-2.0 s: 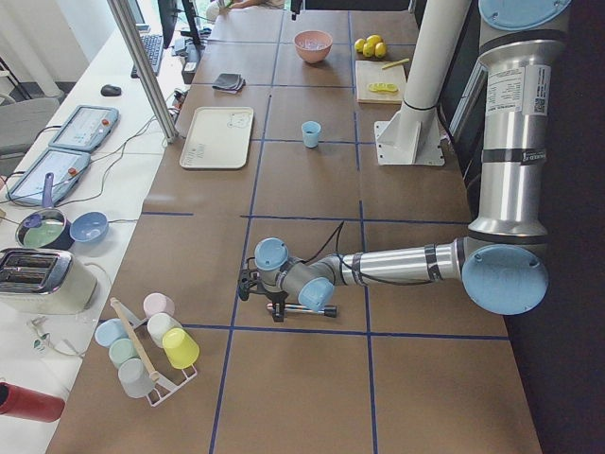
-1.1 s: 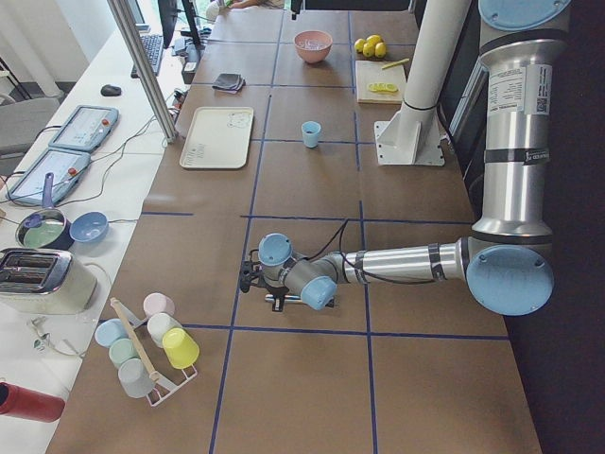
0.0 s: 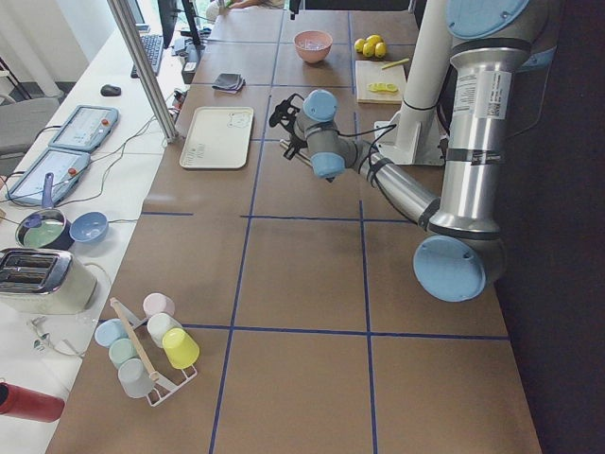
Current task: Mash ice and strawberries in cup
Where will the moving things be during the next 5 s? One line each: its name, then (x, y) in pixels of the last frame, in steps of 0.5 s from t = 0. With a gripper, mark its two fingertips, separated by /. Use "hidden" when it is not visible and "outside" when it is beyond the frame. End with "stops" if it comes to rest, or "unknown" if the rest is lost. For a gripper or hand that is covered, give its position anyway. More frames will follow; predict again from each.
steel muddler with black tip: (306, 160) (304, 137) (302, 115) (300, 93) (303, 99) (304, 104) (305, 109) (303, 105) (300, 100) (292, 106) (276, 137)
robot's left gripper: (289, 155)/(294, 149) (288, 87)/(294, 83) (286, 82)/(292, 79) (291, 79)/(297, 75) (295, 86)/(300, 83) (296, 93)/(301, 90) (297, 97)/(302, 95) (299, 99)/(305, 96) (298, 90)/(303, 88) (279, 74)/(285, 72) (261, 99)/(266, 97)

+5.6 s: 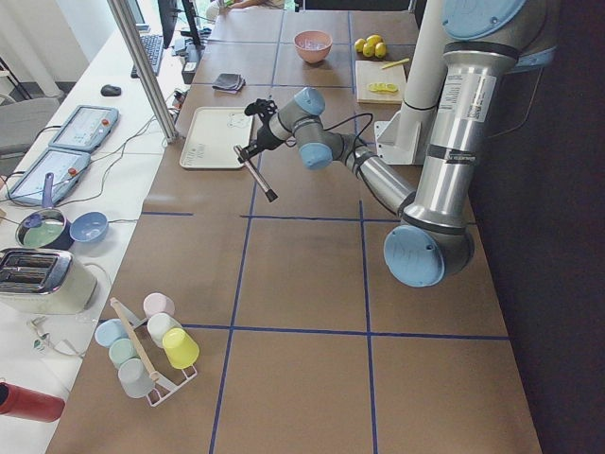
steel muddler with black tip: (256, 174) (274, 214) (292, 253) (300, 272) (305, 284) (310, 296) (307, 301) stops
robot's left gripper: (240, 162)/(246, 159) (251, 230)/(255, 225) (275, 261)/(276, 254) (280, 293)/(280, 285) (289, 298)/(290, 291) (291, 303)/(292, 295) (287, 308)/(288, 300) (286, 309)/(288, 300) (282, 313)/(286, 289) (270, 313)/(276, 284) (268, 324)/(274, 291)
robot's right gripper: (300, 15)/(303, 10) (300, 16)/(303, 11) (300, 16)/(303, 11) (300, 16)/(303, 11) (300, 16)/(303, 11) (300, 16)/(303, 11) (300, 16)/(303, 11) (300, 16)/(303, 11) (300, 16)/(303, 11) (301, 14)/(304, 9) (309, 4)/outside

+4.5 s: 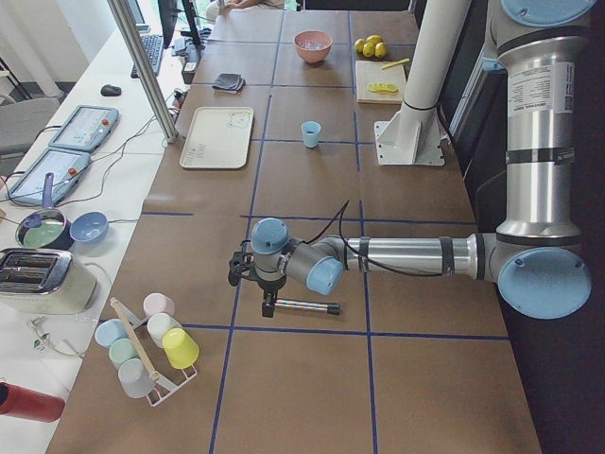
robot's left gripper: (271, 312)/(276, 284) (268, 324)/(274, 291) (283, 315)/(286, 281) stops
robot's right gripper: (301, 14)/(303, 9) (309, 4)/outside (313, 4)/outside (311, 5)/outside stops

